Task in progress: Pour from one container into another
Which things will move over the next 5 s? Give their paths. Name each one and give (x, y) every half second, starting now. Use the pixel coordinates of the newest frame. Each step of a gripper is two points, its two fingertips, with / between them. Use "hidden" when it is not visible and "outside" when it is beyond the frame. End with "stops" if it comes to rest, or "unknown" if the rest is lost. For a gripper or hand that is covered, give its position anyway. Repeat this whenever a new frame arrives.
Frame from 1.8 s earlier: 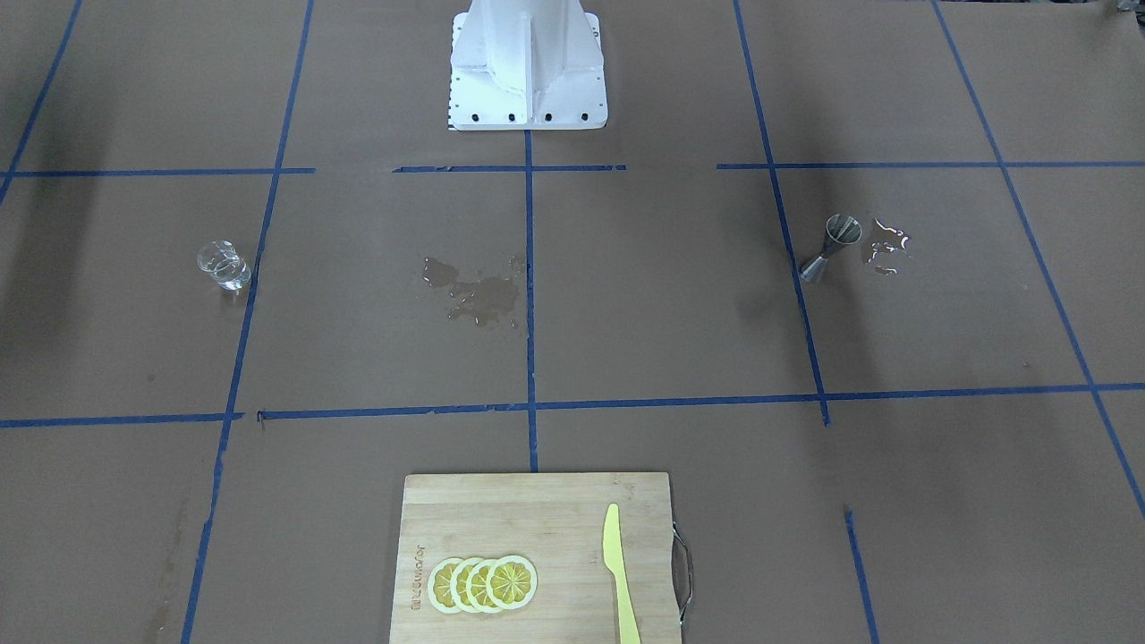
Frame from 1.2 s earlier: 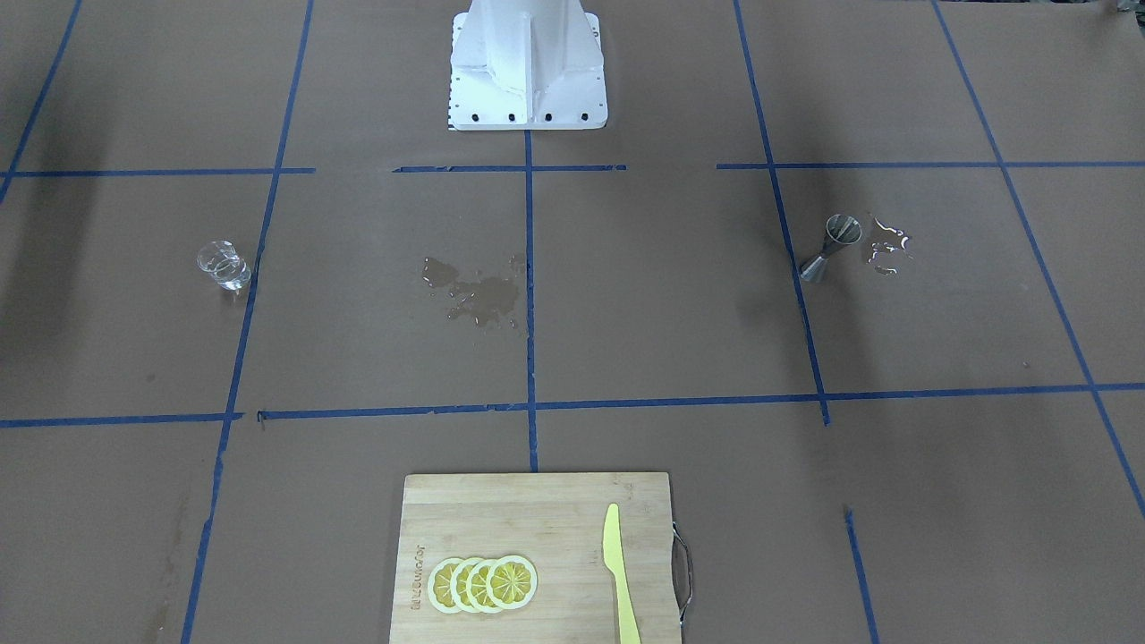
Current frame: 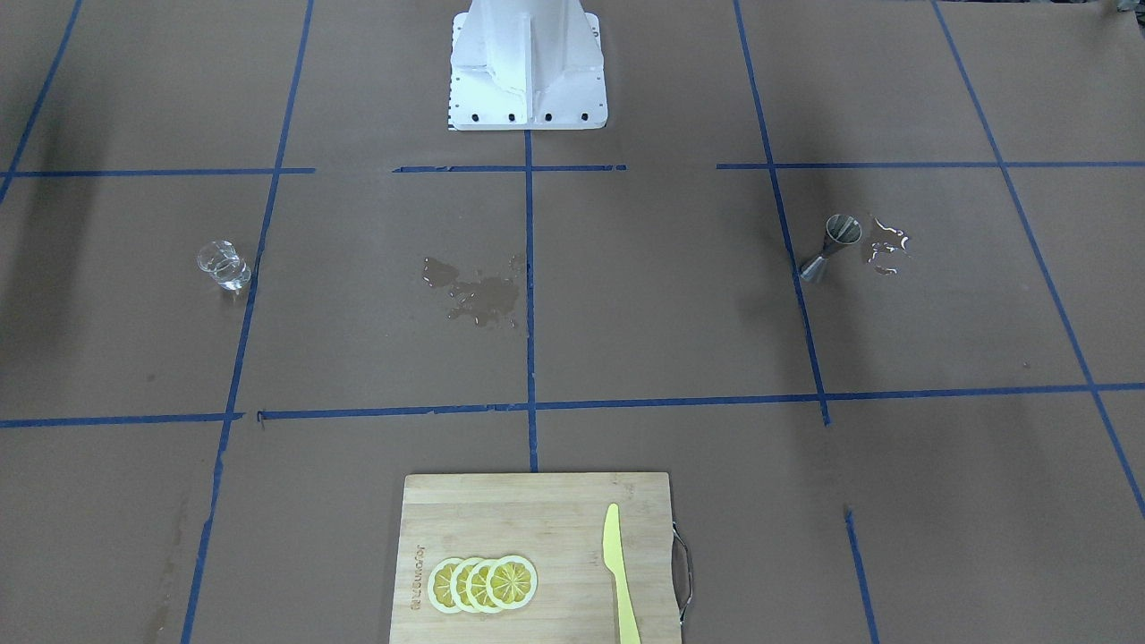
robot's left gripper: outside outside outside outside outside outside/(1097, 192) (1078, 198)/(1003, 156) (1070, 181)/(992, 142) (1013, 205)/(941, 173) (956, 216)/(889, 197) (913, 224)/(850, 210)

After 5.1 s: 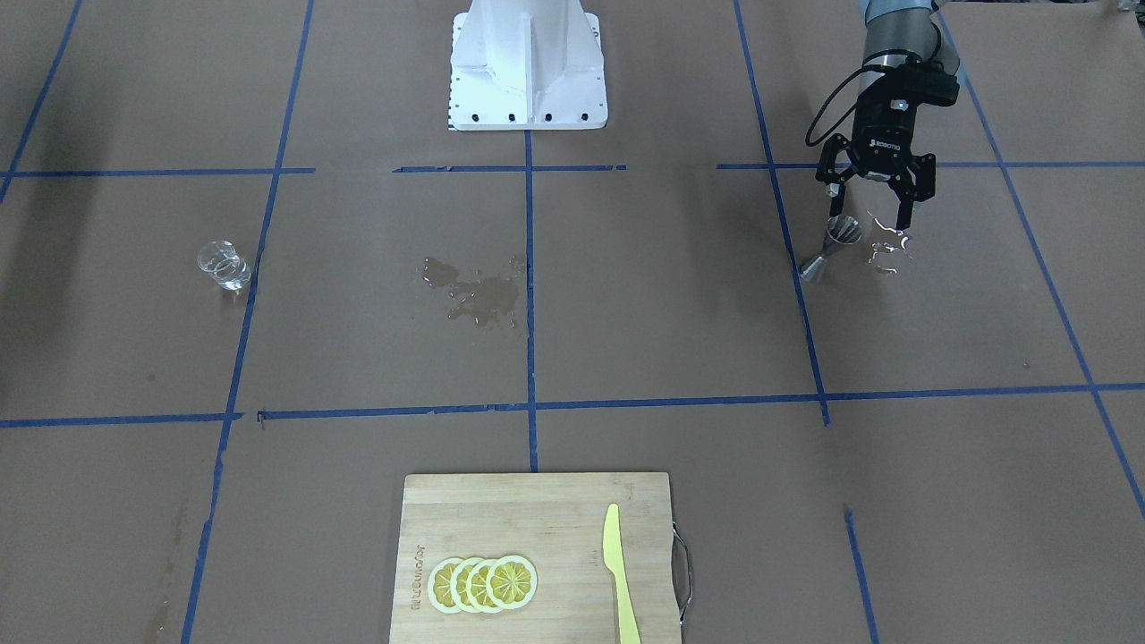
robot's left gripper: (904, 229)/(841, 216) (884, 233)/(823, 222) (872, 241)/(812, 230) (860, 245)/(801, 235) (858, 249)/(799, 239) (852, 251)/(794, 240) (846, 254)/(789, 242) (856, 259)/(799, 247) (866, 265)/(809, 254) (864, 266)/(809, 256) (857, 267)/(804, 257)

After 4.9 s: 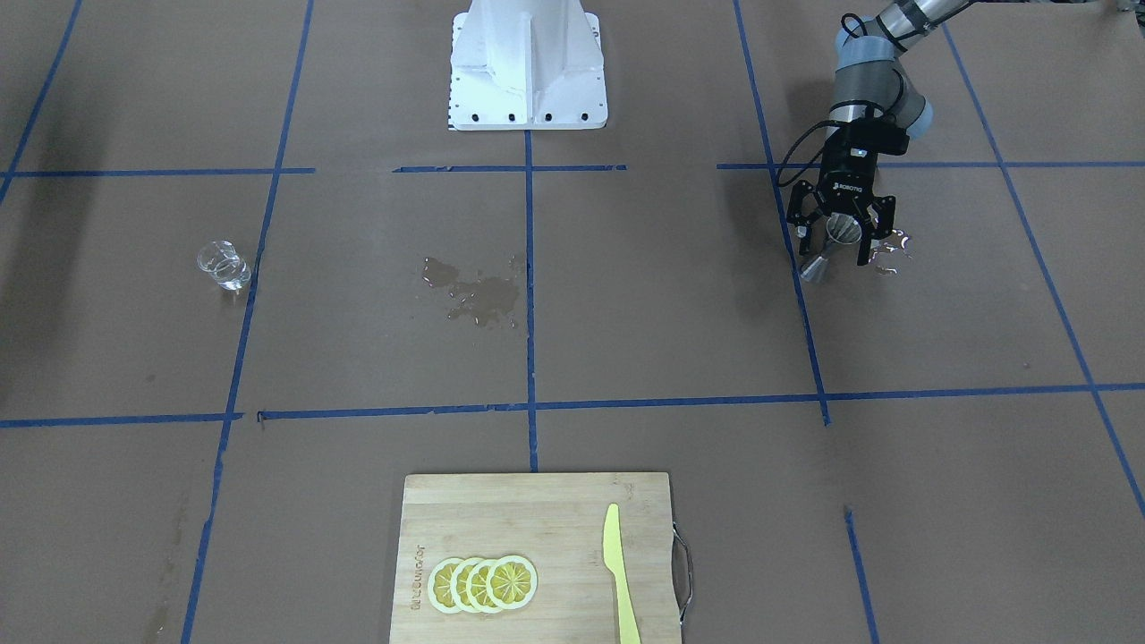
steel jigger: (830, 247) (830, 247) (831, 247) (831, 243) (827, 226) (823, 214) (820, 207) (735, 218) (641, 232) (547, 246) (527, 249)
robot's left gripper: (858, 266)/(805, 257) (850, 268)/(807, 260) (846, 269)/(808, 262) (834, 269)/(821, 266) (828, 256)/(814, 253) (811, 235)/(798, 229) (807, 232)/(795, 223) (743, 240)/(735, 229) (620, 252)/(615, 241) (537, 271)/(535, 257) (515, 270)/(513, 256)

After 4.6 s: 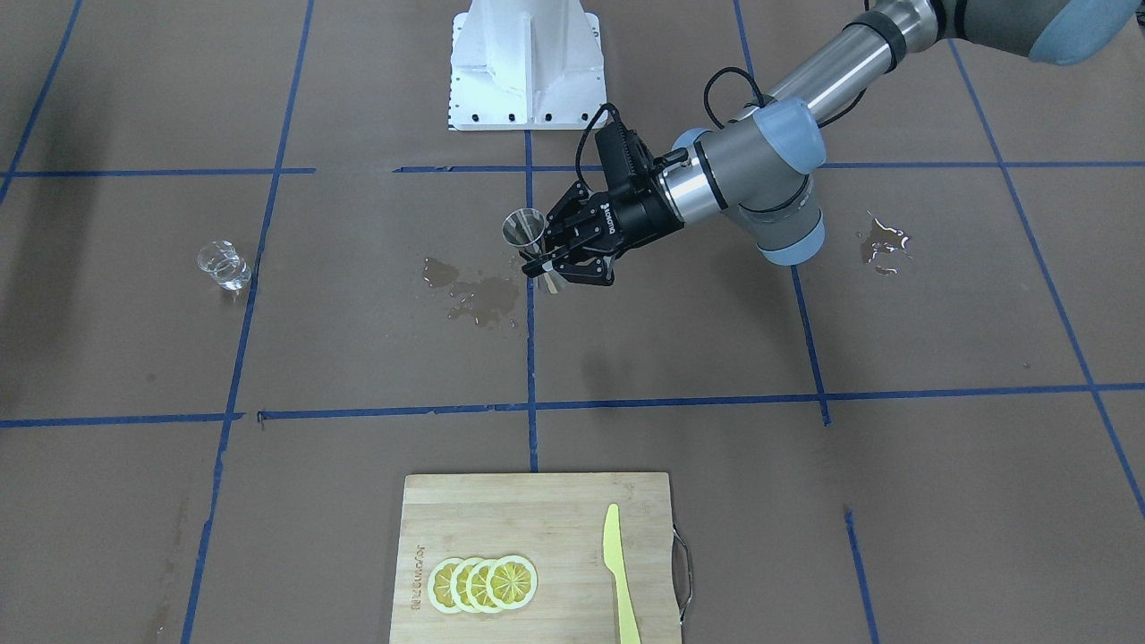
robot's right gripper: outside outside outside (84, 223)/(20, 219) (175, 239)/(113, 233) (199, 250)/(134, 245) (211, 260)/(145, 255) (224, 268)/(156, 261) (236, 272)/(168, 265) (252, 285)/(185, 278) (249, 290)/(184, 282)

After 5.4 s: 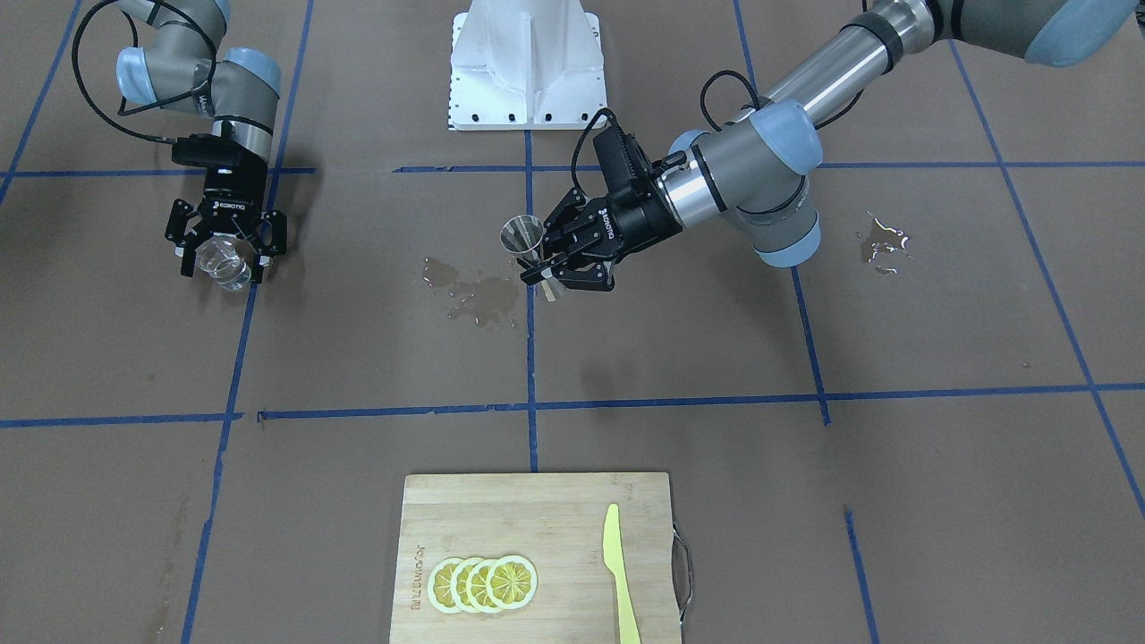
small clear glass cup: (225, 267) (225, 267) (225, 267) (226, 266) (226, 260) (224, 249) (222, 237) (249, 246) (279, 256) (314, 263) (359, 263)
robot's right gripper: (254, 286)/(189, 280) (261, 280)/(198, 275) (250, 282)/(206, 279) (245, 282)/(207, 280) (245, 278)/(212, 277) (241, 271)/(206, 270) (241, 257)/(203, 258) (250, 248)/(209, 251) (278, 263)/(234, 268) (343, 288)/(297, 293) (389, 289)/(341, 292)

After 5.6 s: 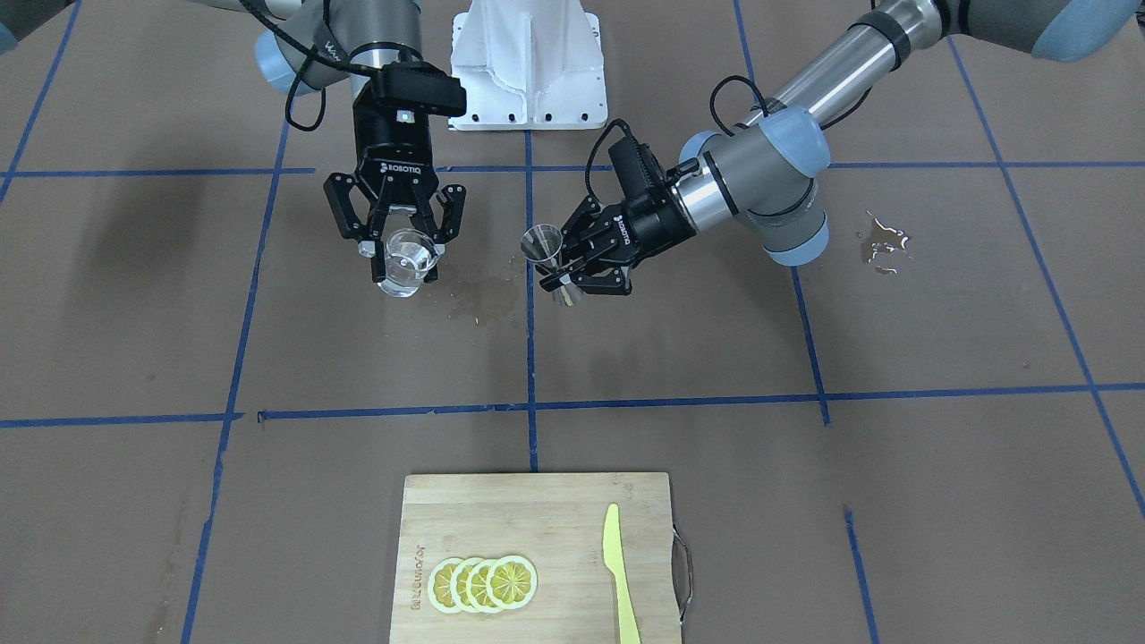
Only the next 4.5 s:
small clear glass cup: (408, 263) (434, 248) (461, 233) (482, 222) (486, 221) stops
robot's right gripper: (427, 283)/(380, 283) (458, 264)/(415, 263) (482, 251)/(441, 248) (502, 241)/(464, 237) (509, 239)/(472, 234) (509, 240)/(474, 233) (506, 240)/(473, 230) stops

